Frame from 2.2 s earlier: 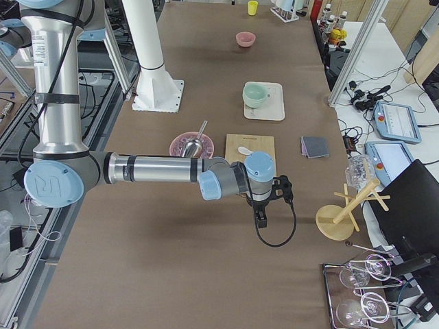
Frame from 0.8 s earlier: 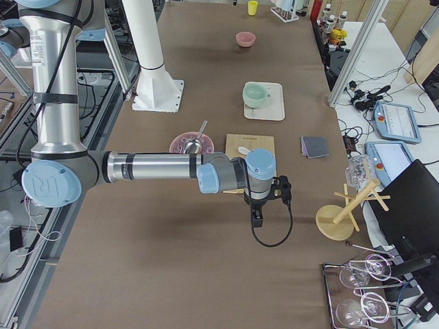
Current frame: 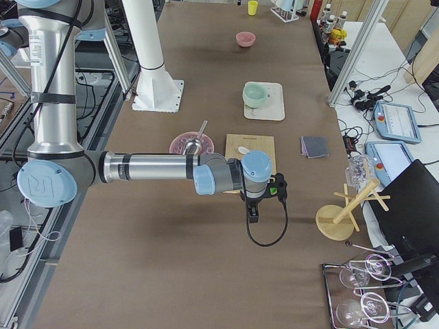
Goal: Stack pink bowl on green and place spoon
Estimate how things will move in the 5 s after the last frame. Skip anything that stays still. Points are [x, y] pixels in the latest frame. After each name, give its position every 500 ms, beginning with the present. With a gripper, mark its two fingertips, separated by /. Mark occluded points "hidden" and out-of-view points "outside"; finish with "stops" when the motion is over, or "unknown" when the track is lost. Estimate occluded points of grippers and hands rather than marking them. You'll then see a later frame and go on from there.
small pink bowl: [246, 39] [246, 39] [246, 39] [246, 39] [246, 39] [246, 39] [246, 39] [247, 40] [251, 41] [254, 45] [255, 61]
left gripper: [239, 5]/[239, 3] [243, 9]/[243, 7] [246, 14]/[246, 11] [245, 21]/[245, 19] [244, 29]/[244, 27] [243, 32]/[243, 30] [243, 35]/[243, 33] [245, 37]/[245, 35] [250, 38]/[250, 36] [254, 41]/[254, 40] [255, 56]/[255, 55]
right gripper: [254, 223]/[254, 218] [255, 220]/[255, 215] [256, 216]/[256, 212] [257, 213]/[257, 208] [258, 209]/[258, 205] [257, 208]/[257, 204] [257, 208]/[257, 204] [257, 204]/[257, 200] [259, 194]/[259, 189] [260, 183]/[260, 179] [259, 171]/[259, 167]

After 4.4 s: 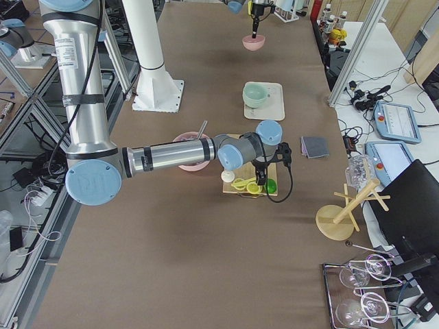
small pink bowl: [254, 43] [254, 58] [255, 74] [255, 81] [254, 84] [255, 87] stops
white spoon: hidden hidden [252, 152] [252, 152] [252, 152] [252, 152] [252, 152] [255, 128] [259, 101] [259, 92] [259, 93]
left gripper: [254, 38]/[254, 37] [254, 54]/[254, 52] [255, 69]/[255, 67] [255, 75]/[255, 73] [254, 78]/[254, 77] [254, 80]/[254, 78] [255, 81]/[255, 78] [255, 59]/[255, 56] [254, 35]/[254, 32] [253, 27]/[253, 24] [252, 26]/[252, 23]
right gripper: [261, 185]/[261, 181] [259, 173]/[259, 169] [258, 161]/[258, 157] [256, 160]/[256, 155] [253, 162]/[253, 157] [253, 159]/[253, 155] [253, 156]/[253, 153] [257, 131]/[257, 129] [261, 105]/[261, 103] [258, 92]/[258, 90] [259, 95]/[259, 92]

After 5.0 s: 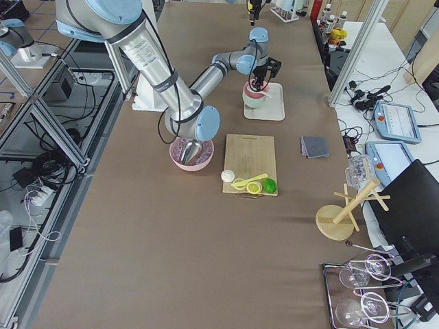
left gripper: [252, 26]/[252, 23] [252, 20]/[252, 17] [251, 13]/[251, 11] [250, 8]/[250, 6] [249, 3]/[249, 1] outside outside outside outside outside outside
right gripper: [258, 92]/[258, 89] [269, 139]/[269, 136] [279, 185]/[279, 181] [281, 209]/[280, 205] [282, 233]/[282, 228] [274, 234]/[273, 230] [270, 233]/[270, 228] [269, 232]/[269, 227] stops

